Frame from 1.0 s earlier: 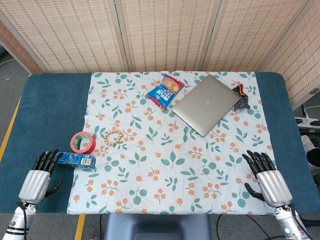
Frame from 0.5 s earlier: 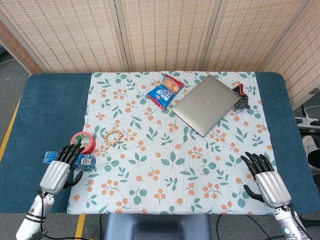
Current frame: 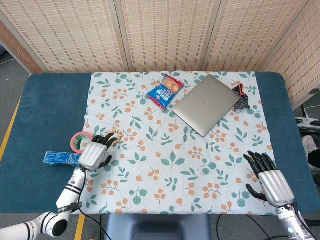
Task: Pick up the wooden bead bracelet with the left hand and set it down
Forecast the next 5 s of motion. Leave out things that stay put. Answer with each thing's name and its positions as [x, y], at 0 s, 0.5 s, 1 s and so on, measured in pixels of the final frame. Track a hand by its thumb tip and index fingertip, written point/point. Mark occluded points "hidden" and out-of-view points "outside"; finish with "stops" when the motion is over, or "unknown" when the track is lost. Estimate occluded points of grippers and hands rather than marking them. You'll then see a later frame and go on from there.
wooden bead bracelet: [113, 137] [113, 137] [113, 137] [113, 138] [108, 140] [104, 132] [99, 131] [114, 125] [110, 124] stops
left hand: [111, 156]/[117, 139] [116, 152]/[122, 137] [112, 151]/[115, 140] [113, 148]/[114, 140] [114, 144]/[113, 139] [107, 131]/[104, 125] [101, 128]/[98, 124] [110, 123]/[114, 125] [106, 120]/[110, 122] [108, 122]/[115, 123] [107, 122]/[113, 125]

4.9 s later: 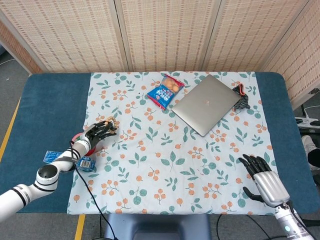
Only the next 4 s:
wooden bead bracelet: [111, 125] [114, 129] [116, 132] [120, 132] [121, 133] [121, 134] [116, 133] [122, 141] [124, 143]
left hand: [106, 122]/[112, 124] [112, 124]/[118, 131] [114, 127]/[121, 135] [117, 129]/[124, 137] [118, 130]/[127, 137] [119, 131]/[128, 139] [114, 138]/[124, 136] [117, 150]/[126, 141] [111, 151]/[118, 134]

